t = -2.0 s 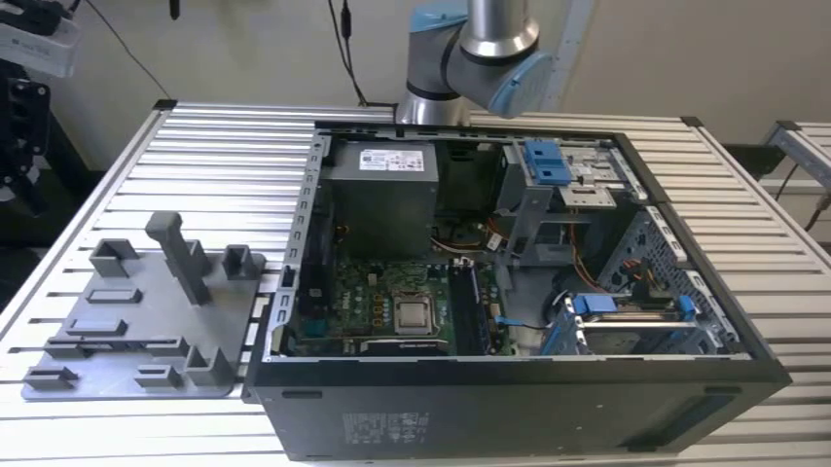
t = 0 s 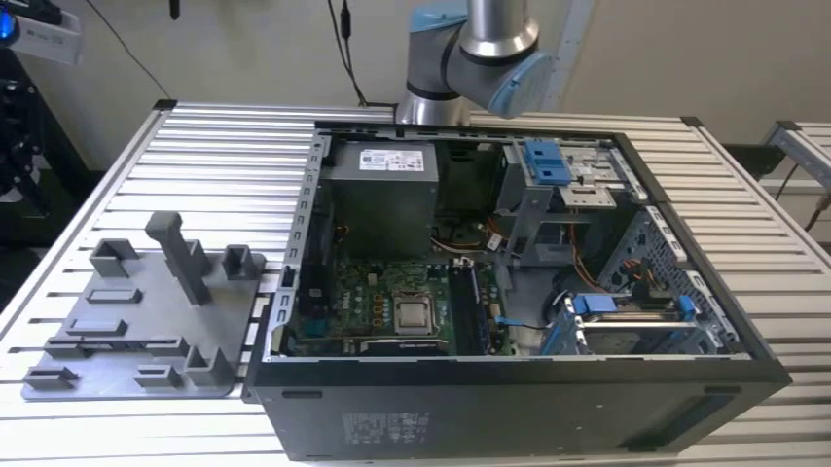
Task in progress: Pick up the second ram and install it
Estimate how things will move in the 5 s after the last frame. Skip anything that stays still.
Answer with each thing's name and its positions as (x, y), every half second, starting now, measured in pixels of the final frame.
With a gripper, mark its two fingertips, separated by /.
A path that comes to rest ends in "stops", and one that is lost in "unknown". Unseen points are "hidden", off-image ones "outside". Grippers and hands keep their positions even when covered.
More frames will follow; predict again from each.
gripper: (41, 214)/(41, 214) (42, 212)/(41, 214) (50, 202)/(34, 223) (54, 195)/(30, 226) (55, 192)/(28, 228) (58, 197)/(32, 233) (60, 205)/(35, 241) (63, 215)/(38, 251) (65, 223)/(41, 260) (68, 231)/(45, 267) (71, 237)/(48, 273)

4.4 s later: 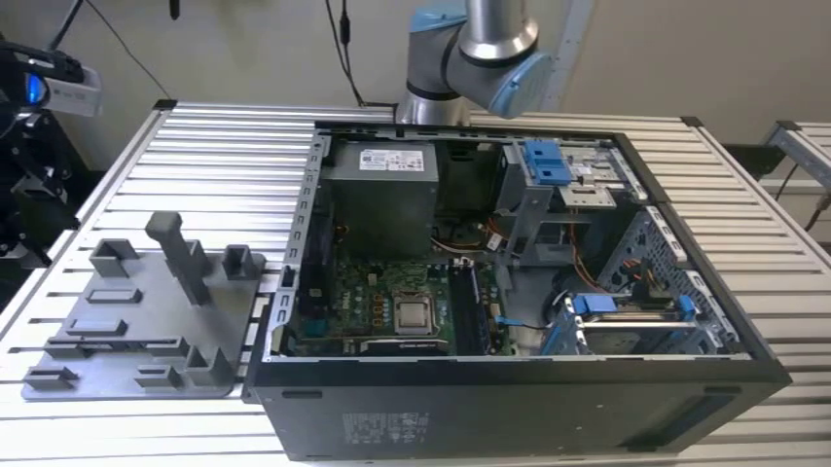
gripper: (67, 229)/(44, 266) (70, 236)/(47, 272) (74, 241)/(51, 278) (77, 246)/(55, 282) (78, 246)/(56, 283) (81, 251)/(59, 287) (85, 257)/(64, 294) (89, 265)/(69, 301) (93, 273)/(73, 309) (96, 278)/(78, 315) (100, 283)/(83, 320)

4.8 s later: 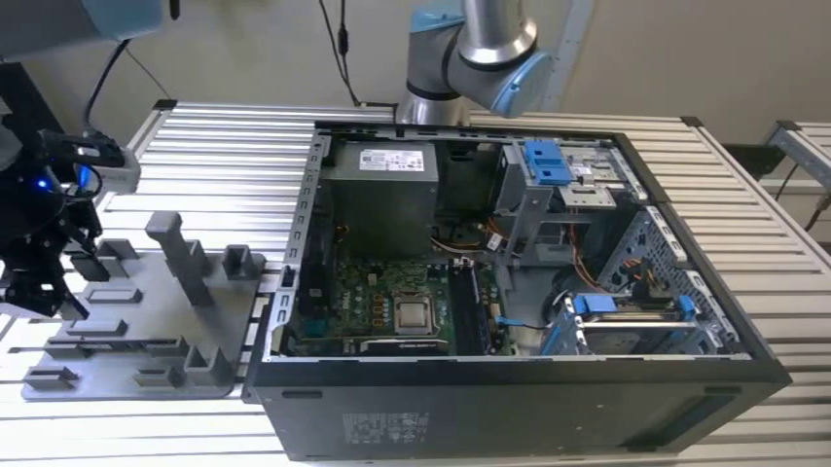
gripper: (99, 281)/(81, 318) (102, 286)/(85, 323) (106, 291)/(89, 327) (109, 296)/(92, 332) (111, 303)/(95, 339) (113, 311)/(97, 347) (117, 316)/(101, 352) (120, 322)/(105, 358) (121, 325)/(106, 360) (122, 325)/(107, 361) (119, 335)/(112, 354)

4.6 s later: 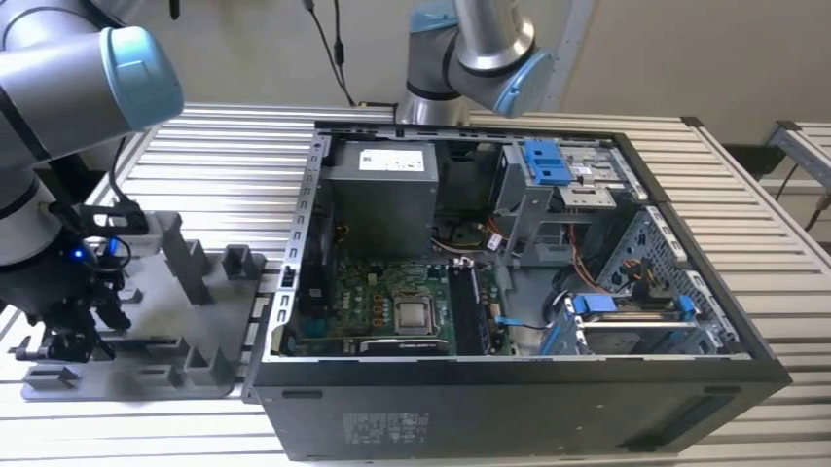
RAM stick: (116, 345) (116, 344) (116, 343) (117, 342) (117, 341) (116, 340) (115, 339) (112, 334) (109, 330) (105, 326) (103, 324)
gripper: (122, 326)/(107, 361) (120, 335)/(112, 353) (117, 342)/(115, 348) (117, 343)/(116, 347) (118, 344)/(116, 347) (118, 344)/(116, 347) (114, 340)/(113, 344) (110, 336)/(109, 339) (106, 331)/(104, 334) (103, 328)/(102, 332) (101, 325)/(99, 329)

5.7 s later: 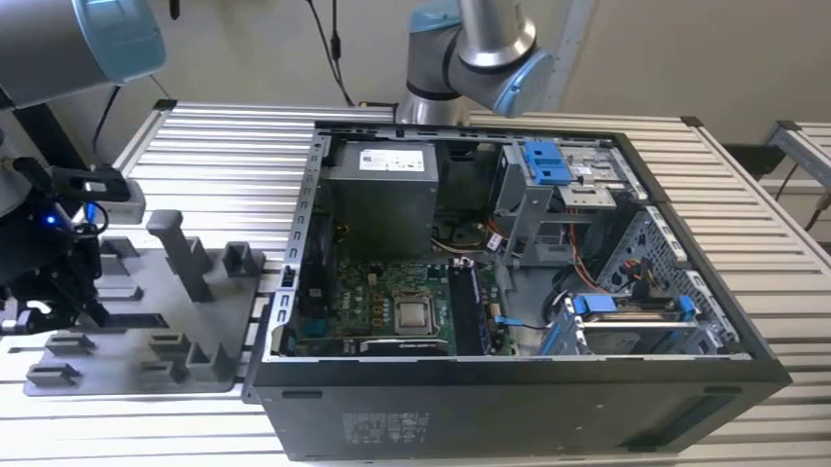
RAM stick: (101, 320) (98, 315) (94, 309) (91, 304) (87, 300) (83, 294) (77, 287) (71, 280) (65, 272) (58, 264) (51, 255)
gripper: (98, 321)/(96, 325) (96, 317)/(94, 320) (92, 311)/(90, 315) (87, 306)/(86, 309) (85, 302)/(83, 306) (79, 295)/(77, 299) (73, 288)/(71, 292) (66, 281)/(64, 285) (60, 274)/(58, 277) (53, 265)/(51, 269) (45, 257)/(43, 261)

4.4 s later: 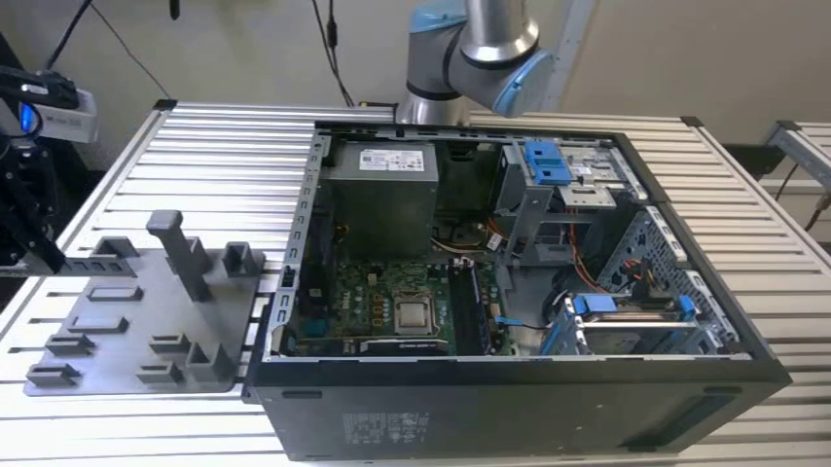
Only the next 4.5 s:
RAM stick: (60, 266) (52, 257) (45, 248) (38, 239) (31, 230) (25, 221) (18, 212) (13, 205) stops
gripper: (54, 267)/(52, 271) (47, 258)/(44, 262) (40, 250)/(37, 254) (32, 241)/(30, 245) (24, 232)/(21, 236) (16, 222)/(13, 226) (8, 214)/(5, 217) (1, 205)/outside stops

